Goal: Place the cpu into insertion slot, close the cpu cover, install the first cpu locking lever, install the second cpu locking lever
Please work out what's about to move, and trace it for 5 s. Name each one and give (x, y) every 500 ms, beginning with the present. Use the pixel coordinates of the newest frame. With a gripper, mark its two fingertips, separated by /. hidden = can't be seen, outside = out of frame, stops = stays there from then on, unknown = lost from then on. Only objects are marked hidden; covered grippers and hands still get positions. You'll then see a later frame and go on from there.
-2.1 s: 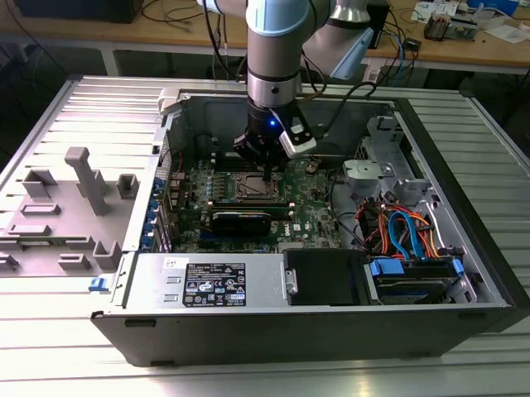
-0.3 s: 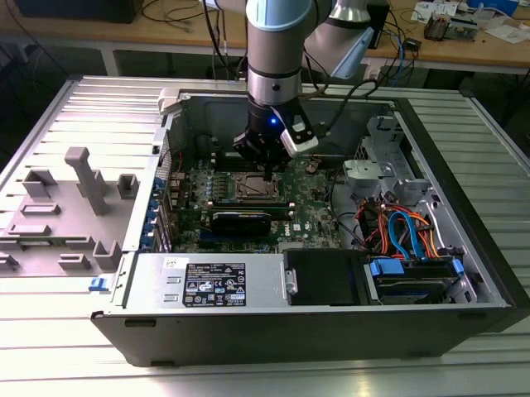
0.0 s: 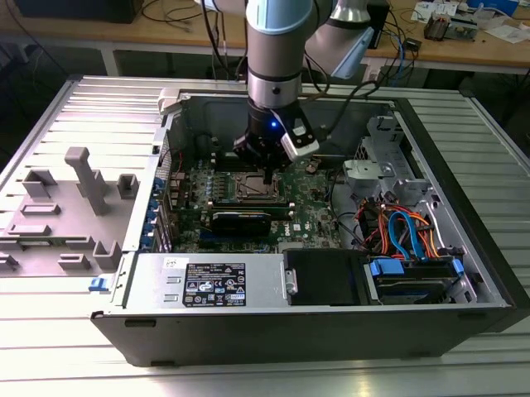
gripper: (268, 181)/(267, 181) (268, 183)/(268, 183) (268, 182)/(268, 182) (268, 182)/(268, 182) (268, 183)/(268, 183) (268, 186)/(268, 186) (268, 187)/(268, 187) (269, 184)/(268, 184) (267, 190)/(267, 190) (262, 193)/(262, 193) (255, 194)/(254, 194)

